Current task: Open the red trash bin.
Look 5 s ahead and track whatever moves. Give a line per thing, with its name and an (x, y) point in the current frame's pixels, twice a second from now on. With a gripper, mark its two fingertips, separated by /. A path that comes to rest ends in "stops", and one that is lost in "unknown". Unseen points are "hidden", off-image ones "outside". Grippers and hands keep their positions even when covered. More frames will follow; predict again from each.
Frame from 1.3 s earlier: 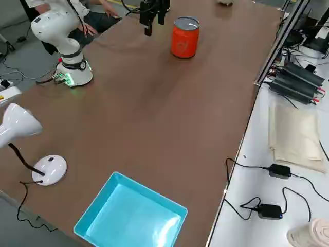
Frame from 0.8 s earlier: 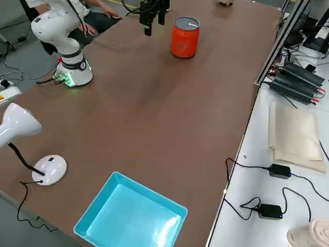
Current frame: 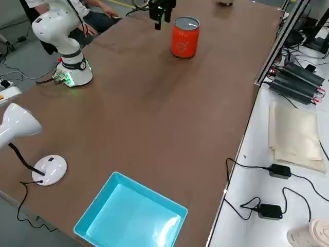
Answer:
gray lid of red trash bin: (187, 23) (187, 23) (187, 23) (187, 23) (187, 23) (187, 23) (187, 23) (187, 24) (188, 19) (190, 14) (190, 14)
black robot gripper: (158, 29)/(168, 22) (167, 25)/(177, 20) (176, 20)/(186, 17) (185, 16)/(195, 14) (182, 19)/(193, 18) (183, 21)/(191, 19) (184, 24)/(190, 20) (185, 26)/(188, 21) (188, 17)/(193, 17) (186, 12)/(194, 14) (168, 24)/(180, 20)

